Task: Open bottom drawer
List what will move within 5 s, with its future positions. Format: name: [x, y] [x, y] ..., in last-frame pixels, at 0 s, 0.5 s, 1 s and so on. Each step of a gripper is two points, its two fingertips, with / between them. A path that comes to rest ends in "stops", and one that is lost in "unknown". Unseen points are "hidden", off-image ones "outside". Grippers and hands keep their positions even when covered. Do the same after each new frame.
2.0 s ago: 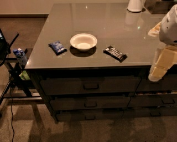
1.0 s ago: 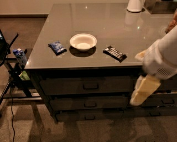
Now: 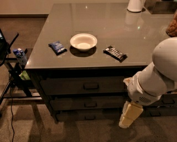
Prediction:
robot gripper with yellow fingers: [124, 81]/[123, 126] [119, 95]/[116, 134] [113, 109]/[110, 141] [111, 116]/[107, 141] [110, 120]/[106, 141] [107, 127]/[104, 141] [105, 129]/[101, 141] [107, 126]/[101, 141] [108, 123]/[101, 141] stops

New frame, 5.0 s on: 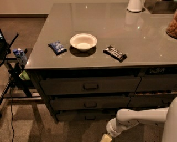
robot gripper with yellow fingers: [108, 122]/[99, 141] [107, 121]/[99, 141] [106, 120]/[98, 141] [106, 116]/[97, 136] [106, 113]/[97, 132] [106, 111]/[98, 129] [106, 110]/[98, 127] [105, 112]/[98, 130] [106, 118]/[100, 138] [106, 117]/[99, 137] [106, 113]/[99, 135]

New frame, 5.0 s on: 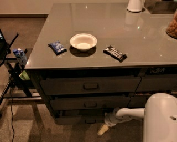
dark gray drawer with black handle: [90, 117] [90, 117] [90, 117] [90, 117] [90, 117] [90, 118] [90, 119] [90, 123] [90, 124] [91, 125] [91, 128]
robot gripper with yellow fingers: [106, 113]/[99, 135] [106, 111]/[99, 132] [105, 111]/[98, 131] [105, 112]/[98, 131] [105, 113]/[98, 132] [105, 114]/[99, 133] [106, 116]/[100, 135] [107, 121]/[101, 139] [109, 123]/[102, 141] [110, 127]/[104, 141] [111, 132]/[106, 141]

